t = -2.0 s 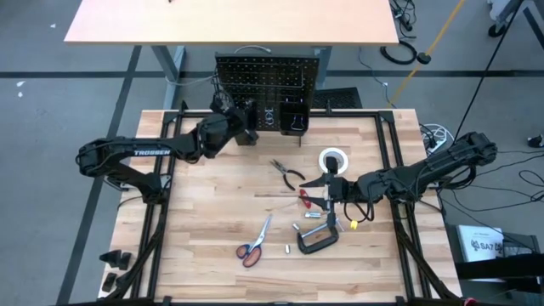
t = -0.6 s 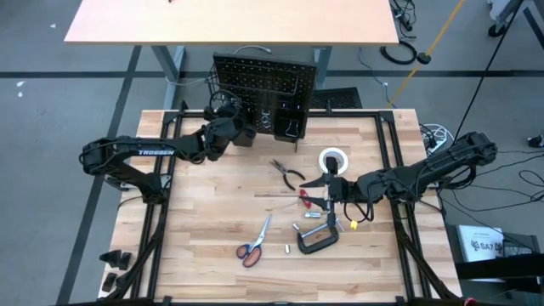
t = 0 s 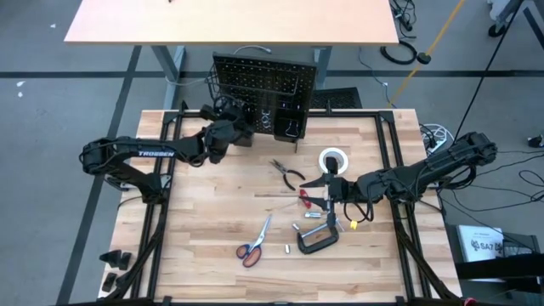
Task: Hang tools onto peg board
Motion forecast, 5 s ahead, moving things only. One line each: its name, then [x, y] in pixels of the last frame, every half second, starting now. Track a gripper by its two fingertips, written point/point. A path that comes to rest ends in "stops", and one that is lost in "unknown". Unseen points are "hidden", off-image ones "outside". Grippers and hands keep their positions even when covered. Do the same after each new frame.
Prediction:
robot's left gripper: [228, 100]/[240, 106] [232, 106]/[244, 113] [234, 129]/[245, 138] [245, 193]/[248, 207] [265, 210]/[265, 223] [267, 193]/[269, 205] stops
robot's right gripper: [300, 196]/[300, 187] [300, 196]/[300, 187] [300, 197]/[301, 188] [302, 205]/[301, 196] [302, 206]/[303, 198] [303, 196]/[306, 190] [301, 189]/[306, 184] [299, 189]/[304, 184] [299, 191]/[304, 187] [301, 195]/[306, 191] [299, 189]/[303, 183]

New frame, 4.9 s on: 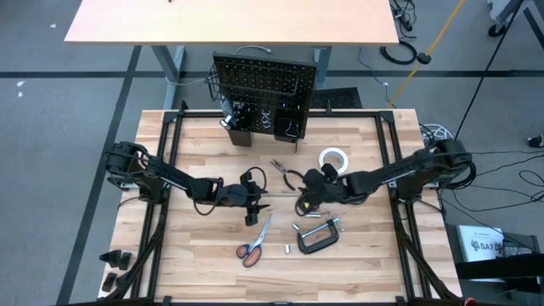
red T-handle hex key: hidden hidden hidden [305, 201] [303, 201] [297, 196] [283, 180] [279, 173] [284, 179] [285, 183] [286, 187]
robot's left gripper: [268, 193]/[269, 205] [280, 199]/[282, 212] [295, 199]/[299, 211] [299, 198]/[303, 209] [300, 202]/[300, 203] [300, 199]/[300, 199] [269, 172]/[269, 172] [280, 178]/[280, 178] [281, 179]/[281, 179] [280, 185]/[280, 185] [282, 188]/[282, 188]
robot's right gripper: [299, 187]/[303, 182] [304, 202]/[305, 195] [315, 199]/[317, 192] [315, 198]/[317, 191] [315, 197]/[317, 190] [316, 195]/[319, 188] [319, 196]/[322, 187] [294, 206]/[296, 197] [293, 199]/[296, 191] [293, 202]/[296, 191] [290, 198]/[296, 183]

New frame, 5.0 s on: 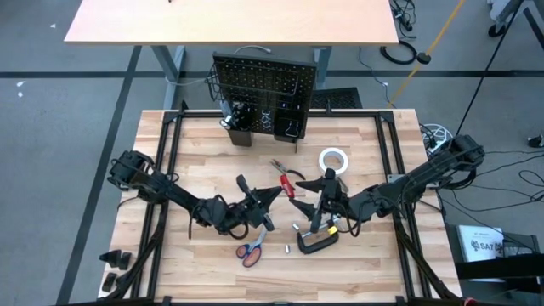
red T-handle hex key: [286, 187] [288, 187] [293, 185] [301, 189] [299, 203] [296, 204] [294, 205] stops
robot's left gripper: [282, 188]/[282, 188] [286, 185]/[286, 185] [288, 188]/[289, 190] [285, 193]/[286, 202] [291, 197]/[290, 205] [291, 208]/[288, 216] [291, 201]/[290, 209] stops
robot's right gripper: [290, 198]/[296, 183] [289, 195]/[292, 187] [293, 192]/[294, 189] [308, 194]/[309, 192] [302, 210]/[302, 207] [301, 212]/[302, 209] [298, 210]/[299, 207] [298, 212]/[298, 209] [297, 208]/[297, 206] stops

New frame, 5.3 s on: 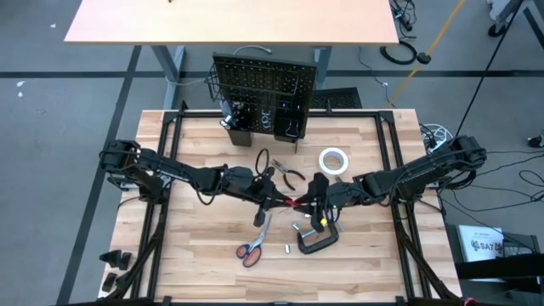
red T-handle hex key: [291, 205] [287, 182] [259, 152] [252, 130] [251, 114] [258, 108] [258, 106] [259, 106] [260, 107] [262, 108] [265, 109]
robot's left gripper: [291, 203]/[290, 205] [285, 181]/[285, 182] [255, 153]/[256, 154] [249, 132]/[250, 133] [248, 115]/[249, 116] [254, 110]/[255, 111] [254, 108]/[255, 109] [255, 107]/[256, 108] [257, 109]/[258, 110] [259, 111]/[260, 112] [261, 112]/[262, 113]
robot's right gripper: [294, 208]/[295, 202] [307, 203]/[308, 195] [318, 192]/[321, 184] [317, 189]/[321, 181] [316, 189]/[320, 180] stops

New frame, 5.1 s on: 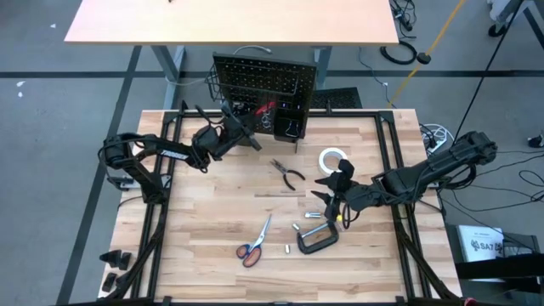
robot's left gripper: [261, 111]/[262, 112] [261, 112]/[262, 113] [261, 113]/[262, 114] [262, 118]/[263, 119] [261, 116]/[262, 117] [260, 112]/[261, 113] [262, 114]/[263, 114] [262, 112]/[263, 113] [259, 110]/[265, 115] [259, 114]/[267, 121] [256, 126]/[264, 134]

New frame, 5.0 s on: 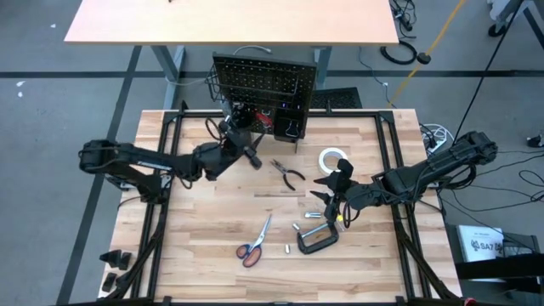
black-handled pliers: [287, 173] [287, 173] [287, 173] [287, 173] [287, 173] [286, 177] [284, 188] [281, 198] [280, 200] stops
robot's left gripper: [256, 126]/[264, 134] [253, 170]/[257, 179] [249, 178]/[251, 187] [249, 181]/[251, 191] [249, 181]/[251, 191] [249, 181]/[251, 191] [249, 182]/[251, 192] [250, 185]/[251, 195] [255, 193]/[256, 203] stops
robot's right gripper: [311, 191]/[314, 182] [311, 192]/[314, 183] [304, 196]/[307, 187] [293, 186]/[298, 179] [282, 181]/[289, 167] [280, 178]/[289, 165] [282, 204]/[285, 190] [279, 209]/[281, 194] [276, 201]/[280, 186] [273, 204]/[277, 190] [275, 200]/[276, 198]

